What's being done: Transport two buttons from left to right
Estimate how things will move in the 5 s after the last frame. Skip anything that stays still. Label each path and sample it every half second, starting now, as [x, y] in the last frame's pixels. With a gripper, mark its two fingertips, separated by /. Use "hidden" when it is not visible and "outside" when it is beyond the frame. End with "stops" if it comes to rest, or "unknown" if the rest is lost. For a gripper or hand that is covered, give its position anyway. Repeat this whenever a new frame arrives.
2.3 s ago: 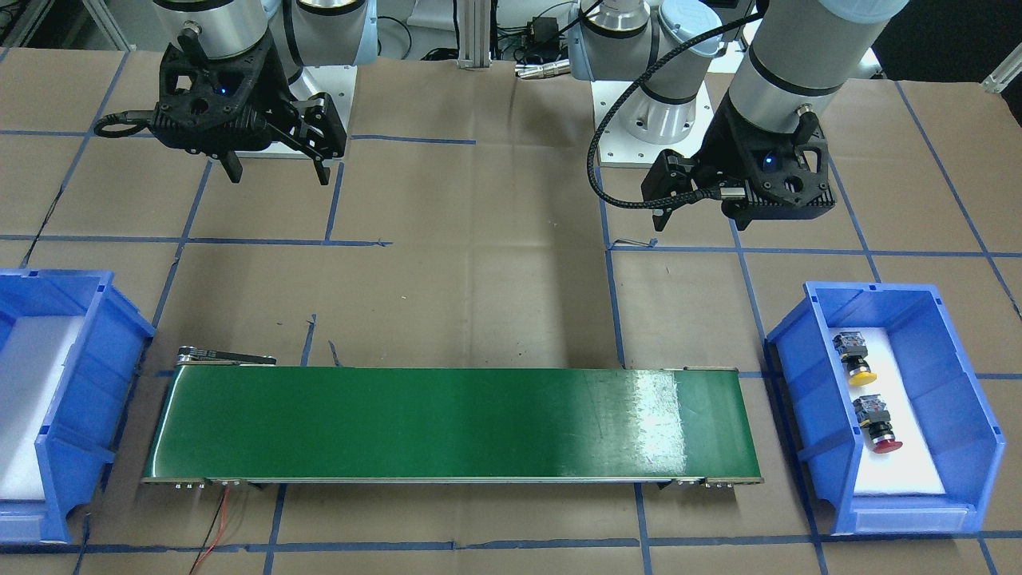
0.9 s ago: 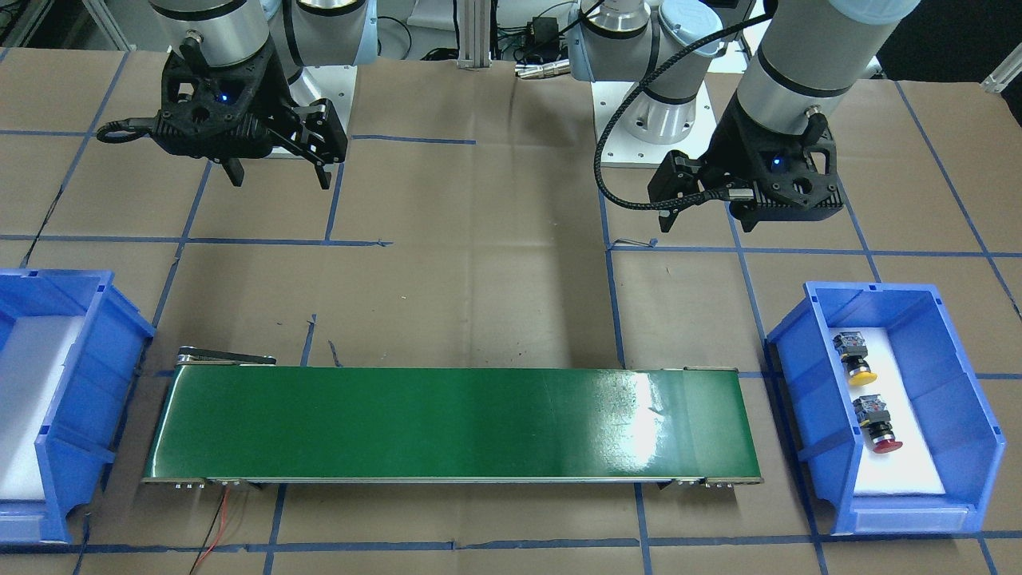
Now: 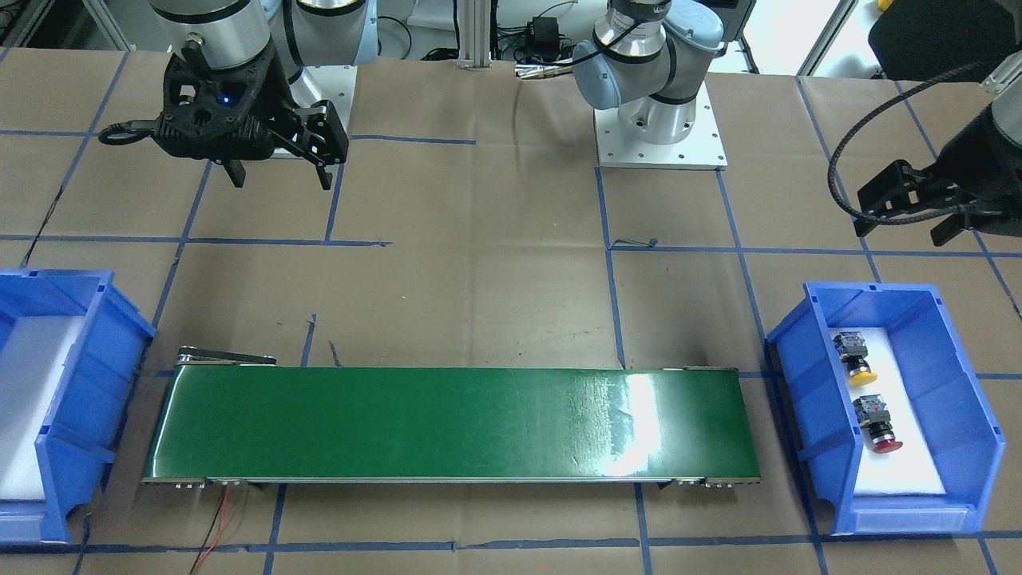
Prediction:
yellow push button: [854, 358] [854, 358] [854, 358] [854, 358] [854, 358] [854, 358] [855, 358] [891, 348] [927, 338] [902, 349] [854, 367]
robot's left gripper: [928, 240]/[857, 232] [975, 269]/[909, 266] [961, 306]/[899, 305] [914, 331]/[856, 332] [895, 342]/[840, 342] [885, 351]/[832, 351] [873, 355]/[828, 356] [871, 358]/[847, 358] [919, 337]/[893, 338] [952, 335]/[923, 335] [851, 362]/[820, 362]

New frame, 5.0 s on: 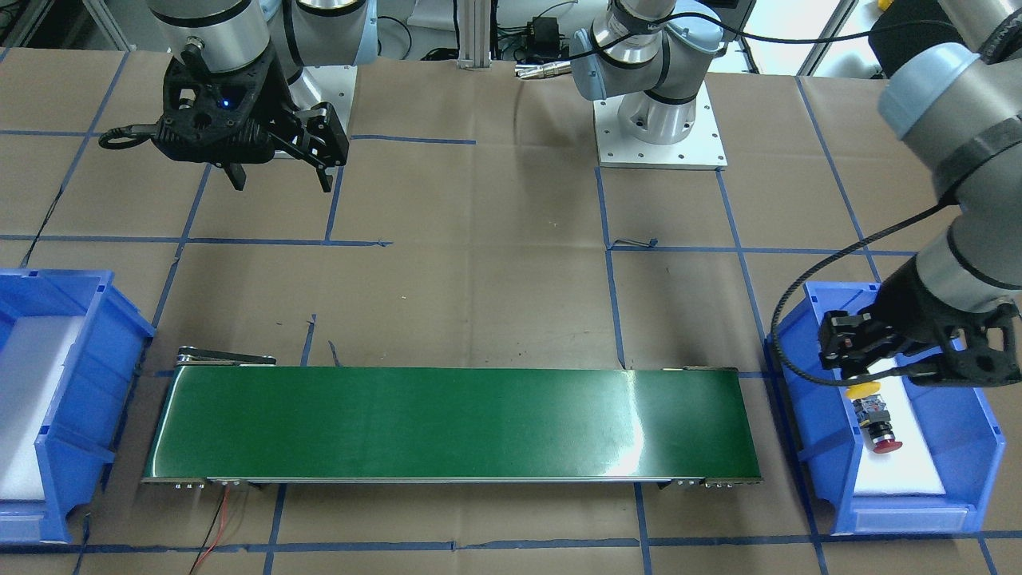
yellow push button: [858, 366] [754, 386] [665, 402] [652, 407] [639, 412] [618, 414] [602, 414] [592, 414] [571, 414] [551, 414] [533, 414]
robot's left gripper: [857, 361]/[826, 361] [727, 381]/[697, 382] [670, 403]/[642, 403] [664, 410]/[635, 409] [702, 411]/[635, 411] [742, 377]/[669, 378] [813, 384]/[739, 384] [933, 386]/[863, 382] [960, 399]/[893, 393] [940, 414]/[878, 409] [916, 424]/[856, 420]

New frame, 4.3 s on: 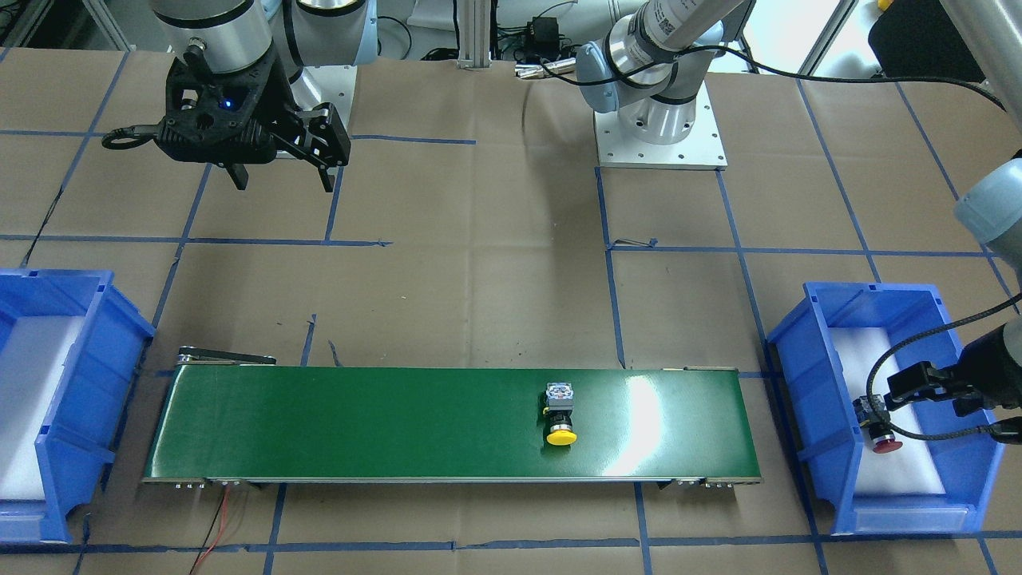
yellow push button: [559, 414] [541, 414] [524, 414] [507, 414] [490, 414] [480, 414] [458, 414] [440, 414] [424, 414] [409, 414] [392, 414]
red push button: [877, 423] [877, 423] [877, 423] [892, 423] [914, 421] [931, 408] [940, 395] [843, 401] [780, 404] [739, 404] [718, 410]
robot's left gripper: [953, 409]/[889, 404] [925, 418]/[865, 414] [907, 427]/[849, 423] [897, 434]/[865, 432] [919, 430]/[892, 429] [974, 401]/[943, 399] [945, 403]/[913, 400] [851, 408]/[818, 408] [770, 410]/[738, 410] [740, 410]/[710, 410] [720, 426]/[692, 425]
robot's right gripper: [328, 187]/[248, 185] [327, 187]/[248, 184] [328, 187]/[248, 184] [327, 186]/[247, 183] [327, 186]/[247, 183] [327, 186]/[247, 183] [327, 186]/[246, 183] [327, 186]/[247, 183] [326, 211]/[244, 209] [331, 269]/[252, 268] [329, 310]/[252, 307]

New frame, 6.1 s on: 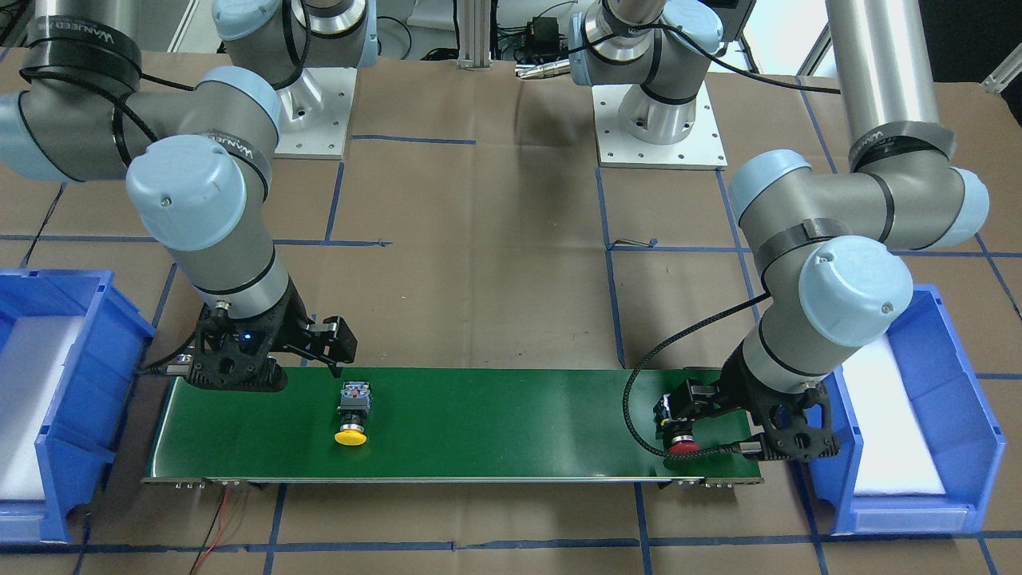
yellow push button: [353, 414] [335, 414] [298, 415] [215, 420] [131, 425] [82, 404] [45, 373] [17, 347] [30, 351] [44, 355] [53, 358]
red push button: [677, 425] [660, 425] [644, 425] [628, 425] [613, 425] [598, 425] [584, 425] [569, 425] [555, 425] [540, 425] [525, 425]
robot's left gripper: [754, 412]/[687, 415] [773, 330]/[700, 332] [775, 220]/[699, 221] [758, 213]/[685, 214] [748, 218]/[674, 217] stops
robot's right gripper: [340, 379]/[270, 376] [350, 423]/[282, 421] [350, 420]/[289, 418] [317, 408]/[288, 406] [196, 419]/[163, 417] [26, 391]/outside [7, 348]/outside [44, 344]/[13, 345] [75, 356]/[47, 357] [79, 356]/[47, 357] [81, 353]/[15, 355]

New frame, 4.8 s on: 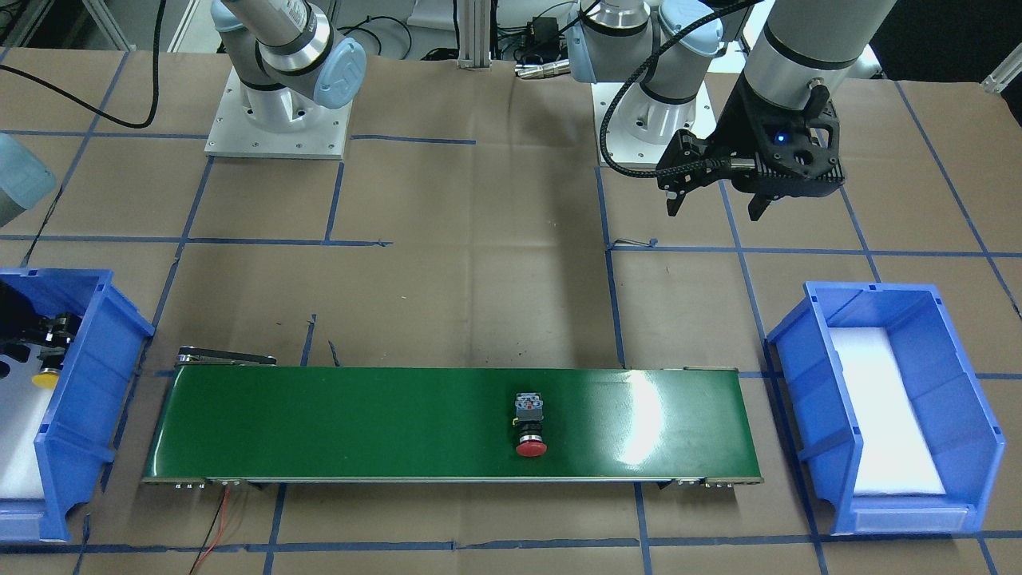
red push button: [530, 425] [513, 425] [500, 425] [486, 425] [474, 425] [460, 425] [443, 425] [425, 425] [405, 425] [394, 425] [375, 425]
robot's right gripper: [84, 353]/[26, 356] [50, 349]/outside [14, 330]/outside [121, 352]/[37, 342] [271, 324]/[187, 315] [284, 321]/[200, 314] [297, 331]/[216, 325] [307, 358]/[230, 353] [309, 385]/[234, 379] [319, 385]/[246, 381] [336, 400]/[267, 397]

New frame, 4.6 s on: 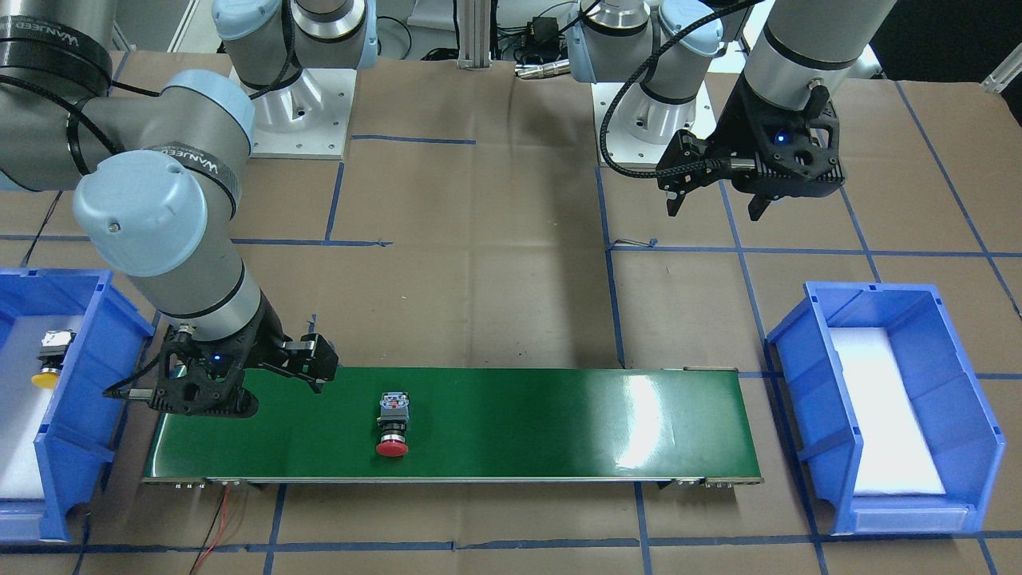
red push button: [393, 425] [373, 425] [355, 425] [338, 425] [315, 424] [288, 424] [215, 412] [35, 376] [10, 386] [5, 403] [2, 414]
robot's right gripper: [321, 385]/[249, 381] [337, 403]/[268, 400] [340, 418]/[272, 415] [337, 426]/[271, 422] [339, 428]/[275, 424] [314, 428]/[267, 425] [250, 423]/[218, 421] [72, 383]/[34, 381] outside outside [25, 430]/outside

